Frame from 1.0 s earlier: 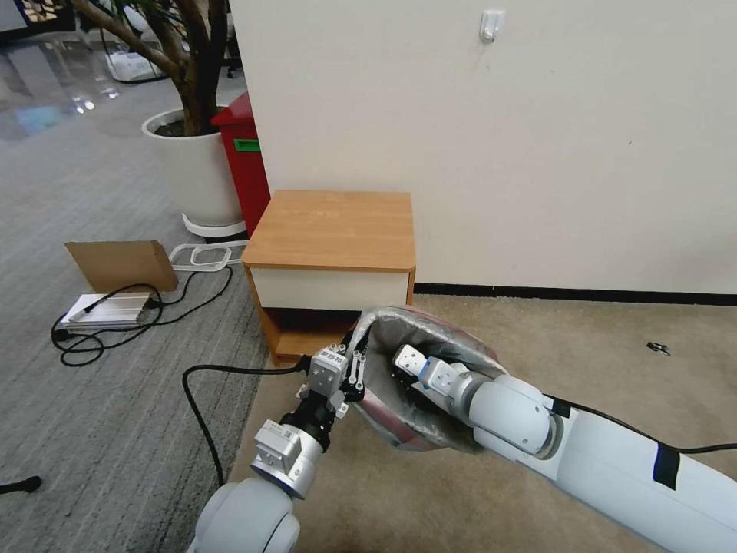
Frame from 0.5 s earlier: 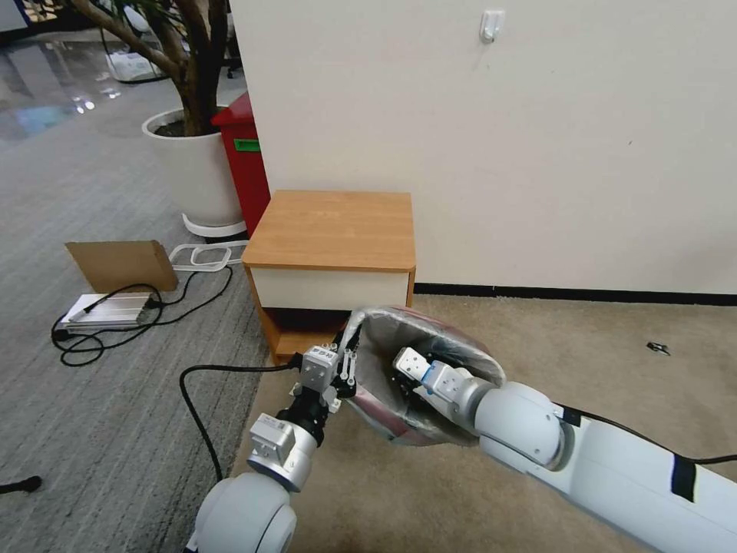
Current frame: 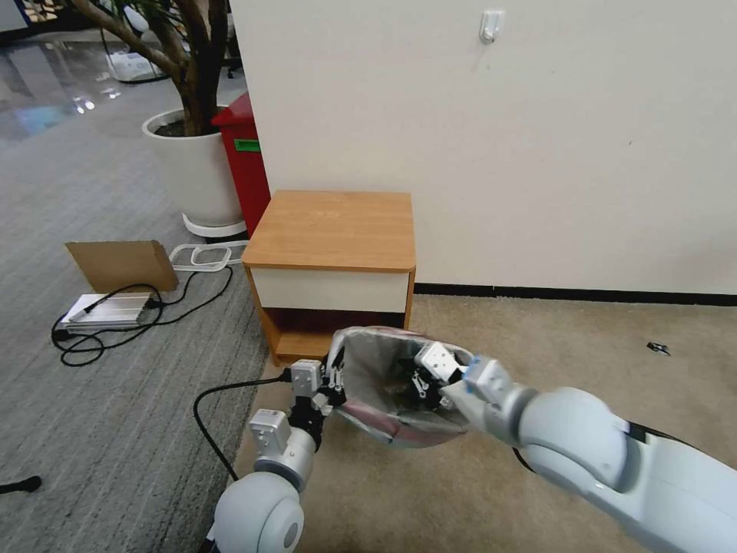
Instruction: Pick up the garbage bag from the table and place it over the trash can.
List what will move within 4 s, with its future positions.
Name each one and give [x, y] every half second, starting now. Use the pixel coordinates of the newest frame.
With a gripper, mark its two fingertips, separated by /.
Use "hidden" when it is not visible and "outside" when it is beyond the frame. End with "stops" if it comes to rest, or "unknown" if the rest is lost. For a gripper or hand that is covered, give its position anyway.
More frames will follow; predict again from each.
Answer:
trash can lined with garbage bag: [400, 387] [396, 415] [393, 442] [389, 458] [385, 458] stops
robot's left gripper: [341, 346]/[344, 346] [321, 378]/[324, 377] [326, 420]/[329, 419] [320, 427]/[334, 424] [300, 419]/[343, 413] [242, 373]/[300, 374] [184, 382]/[252, 388] stops
robot's right gripper: [401, 362]/[400, 362] [434, 324]/[424, 328] [508, 333]/[460, 340] [517, 331]/[457, 339] [518, 337]/[458, 345] [553, 358]/[490, 357] [585, 379]/[519, 373] stops

